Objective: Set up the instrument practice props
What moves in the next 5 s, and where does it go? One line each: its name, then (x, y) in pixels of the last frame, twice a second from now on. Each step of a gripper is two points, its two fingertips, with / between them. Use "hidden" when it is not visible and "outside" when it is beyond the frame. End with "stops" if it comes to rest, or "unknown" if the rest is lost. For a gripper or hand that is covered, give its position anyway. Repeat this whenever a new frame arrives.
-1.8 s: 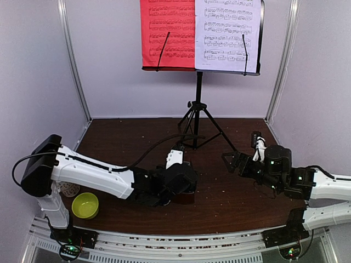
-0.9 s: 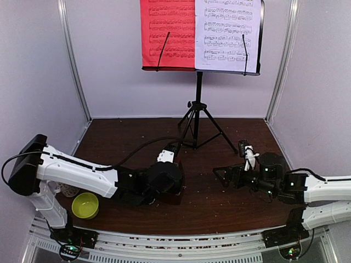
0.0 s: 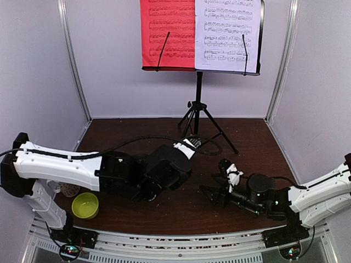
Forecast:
red-brown wooden metronome: (173, 167) (175, 157) (173, 153) (172, 151) (171, 151) (171, 151) (173, 151) (174, 152) (175, 153) (176, 154) (175, 157)
robot's left gripper: (172, 150)/(187, 164) (171, 138)/(188, 153) (168, 134)/(186, 150) (168, 133)/(186, 148) (169, 130)/(187, 146) (169, 129)/(188, 144) (172, 130)/(190, 145) (173, 130)/(191, 145) (174, 131)/(193, 146) (176, 133)/(194, 147) (173, 141)/(190, 153)
robot's right gripper: (200, 187)/(211, 176) (191, 183)/(200, 173) (181, 176)/(191, 168) (176, 174)/(187, 166) (181, 167)/(188, 161) (184, 163)/(185, 163) (186, 165)/(186, 165) (186, 165)/(187, 165) (188, 164)/(189, 164) (190, 164)/(191, 164) (195, 171)/(203, 163)

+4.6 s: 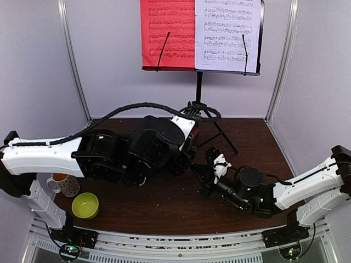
red-brown wooden metronome: (176, 154) (175, 159) (186, 173) (197, 188) (200, 192) stops
clear plastic metronome cover: hidden hidden hidden (198, 187) (198, 187) (197, 187) (197, 187) (197, 187) (197, 187) (195, 186) (184, 182)
robot's left gripper: (176, 134)/(194, 148) (175, 141)/(192, 152) (190, 159)/(204, 171) (200, 174)/(210, 186) (197, 174)/(208, 189) (194, 168)/(205, 184) (196, 170)/(206, 186) (196, 169)/(206, 184) (197, 166)/(206, 178) (197, 167)/(204, 176) (192, 168)/(197, 177)
robot's right gripper: (192, 165)/(192, 165) (198, 178)/(208, 167) (212, 181)/(229, 167) (222, 170)/(239, 162) (216, 162)/(233, 156) (209, 166)/(226, 162) (205, 164)/(217, 166) (204, 167)/(214, 170) stops

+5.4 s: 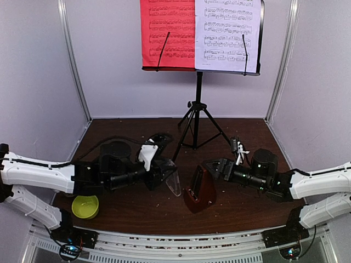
red-brown wooden metronome: (200, 190) (200, 190) (201, 190) (202, 190) (202, 190) (202, 190) (197, 190) (192, 190) (192, 190) (191, 187) (190, 183)
clear plastic metronome cover: (172, 178) (142, 178) (127, 177) (124, 175) (124, 175) (124, 175) hidden hidden (124, 175) hidden hidden
robot's left gripper: (168, 160)/(175, 167) (132, 162)/(140, 165) (133, 160)/(140, 162) (125, 151)/(140, 153) (151, 160)/(160, 164) (177, 176)/(184, 180) (173, 181)/(180, 184) (163, 177)/(170, 181) (171, 175)/(178, 179) (169, 186)/(175, 190) (166, 186)/(172, 191)
robot's right gripper: (203, 163)/(213, 166) (202, 163)/(212, 166) (198, 163)/(209, 164) (199, 156)/(211, 156) (223, 183)/(232, 182) (224, 200)/(230, 200) (214, 192)/(220, 192) (207, 184)/(213, 184) (211, 202)/(217, 201) (204, 195)/(210, 194) (204, 185)/(210, 184)

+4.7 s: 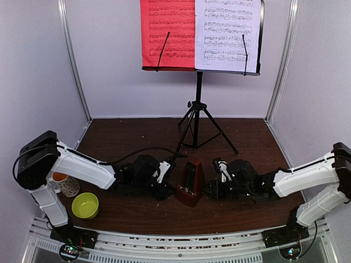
red-brown wooden metronome: (190, 184) (186, 181) (179, 179) (179, 176) stops
robot's left gripper: (169, 187)/(175, 192) (164, 181)/(171, 185) (159, 181)/(166, 185) (159, 179)/(166, 182) (163, 179)/(170, 183) (158, 180)/(165, 183) (160, 177)/(168, 181) stops
robot's right gripper: (202, 189)/(208, 188) (200, 185)/(206, 183) (189, 181)/(196, 178) (193, 172)/(204, 167) (190, 169)/(204, 162) (183, 167)/(199, 159) (184, 179)/(201, 172) (178, 164)/(196, 159) (182, 163)/(192, 159) (182, 167)/(197, 162) (186, 165)/(203, 161)

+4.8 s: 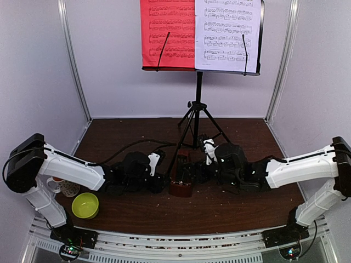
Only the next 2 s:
robot's left gripper: (162, 176)/(170, 180) (155, 169)/(165, 174) (132, 159)/(144, 161) (107, 135)/(125, 138) (95, 142)/(117, 142)
robot's right gripper: (183, 166)/(199, 161) (198, 168)/(215, 164) (217, 163)/(235, 161) (240, 136)/(259, 135) (253, 144)/(271, 142)

